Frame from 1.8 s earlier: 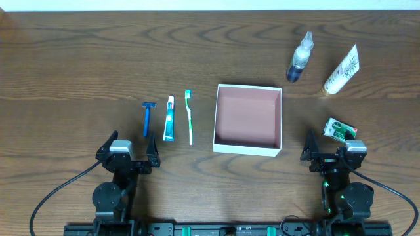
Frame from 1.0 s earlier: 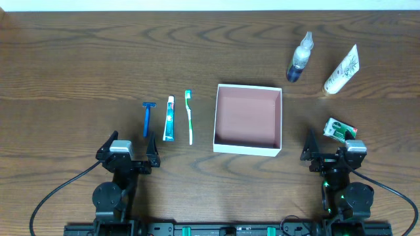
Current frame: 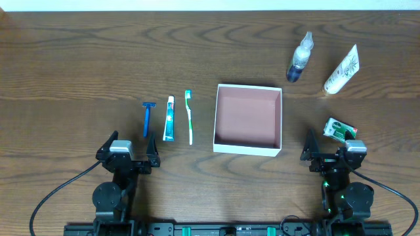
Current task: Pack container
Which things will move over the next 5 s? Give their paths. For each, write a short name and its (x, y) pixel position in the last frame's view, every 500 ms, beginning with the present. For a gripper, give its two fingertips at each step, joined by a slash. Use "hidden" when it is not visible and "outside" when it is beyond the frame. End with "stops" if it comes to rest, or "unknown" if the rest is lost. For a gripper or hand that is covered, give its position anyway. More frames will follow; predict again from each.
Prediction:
blue razor: (148, 119) (148, 119) (148, 119) (148, 119) (148, 119) (148, 119) (148, 119) (148, 119) (143, 119) (138, 121) (139, 117)
robot's left gripper: (117, 131)/(152, 133) (117, 131)/(152, 133) (122, 129)/(156, 133) (118, 125)/(155, 129) (132, 112)/(166, 112) (124, 107)/(157, 109) (128, 107)/(158, 109) (121, 120)/(150, 119) (124, 119)/(151, 118) (137, 118)/(143, 118) (139, 119)/(140, 119)

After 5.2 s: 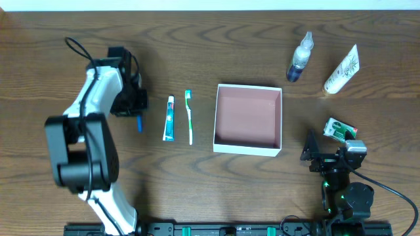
blue razor: (138, 114) (177, 69) (212, 92) (230, 107) (231, 112) (230, 117) (229, 119) stops
robot's left gripper: (138, 110)/(139, 110) (184, 70)/(185, 71) (225, 93)/(226, 94) (236, 109)/(237, 110) (234, 110)/(235, 110) (230, 119)/(231, 119) (230, 118)/(231, 119) (227, 119)/(232, 120) (227, 117)/(234, 119) (229, 106)/(240, 109) (182, 80)/(206, 84)

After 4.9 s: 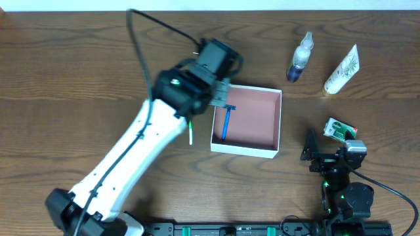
robot's left gripper: (200, 82)/(219, 87) (127, 80)/(157, 77) (114, 81)/(146, 75) (117, 87)/(149, 82) (117, 88)/(149, 83) (118, 89)/(150, 85) (123, 108)/(153, 105) (128, 110)/(157, 106) (130, 114)/(159, 110) (133, 118)/(162, 114) (134, 121)/(163, 117)

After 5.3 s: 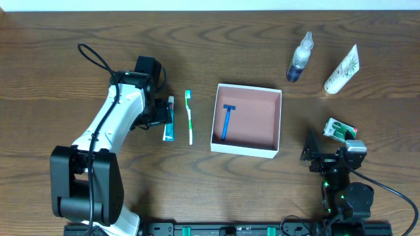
robot's left gripper: (135, 124)/(163, 119) (135, 122)/(163, 118) (141, 120)/(168, 116) (142, 119)/(169, 115) (142, 120)/(169, 116) (144, 119)/(171, 116) (155, 113)/(182, 113) (157, 115)/(183, 115) (151, 113)/(177, 112) stops

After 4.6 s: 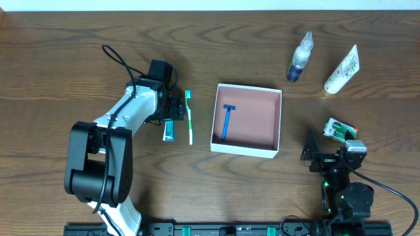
teal toothpaste tube: (169, 119) (169, 119) (167, 119) (165, 120) (164, 114) (184, 95) (224, 104) (225, 109) (226, 112) (226, 113) (224, 115)
robot's left gripper: (152, 114)/(178, 113) (152, 115)/(178, 114) (158, 117)/(172, 117) (163, 117)/(167, 117) (161, 111)/(165, 111) (186, 95)/(190, 96) (225, 104)/(228, 105) (225, 113)/(227, 114) (226, 109)/(229, 109) (226, 110)/(229, 111) (225, 113)/(228, 114)

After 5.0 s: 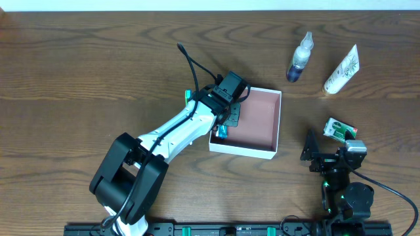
green and white toothbrush: (189, 117) (189, 117) (189, 117) (189, 117) (189, 117) (189, 117) (187, 118) (183, 119) (184, 106) (208, 101) (226, 107)
robot's left gripper: (225, 113)/(228, 114) (224, 113)/(230, 114) (224, 108)/(233, 110) (211, 88)/(224, 91) (157, 88)/(171, 87) (174, 105)/(186, 105) (180, 115)/(192, 114) (183, 121)/(191, 121) (186, 120)/(187, 120) (204, 91)/(205, 91) (229, 110)/(230, 111)

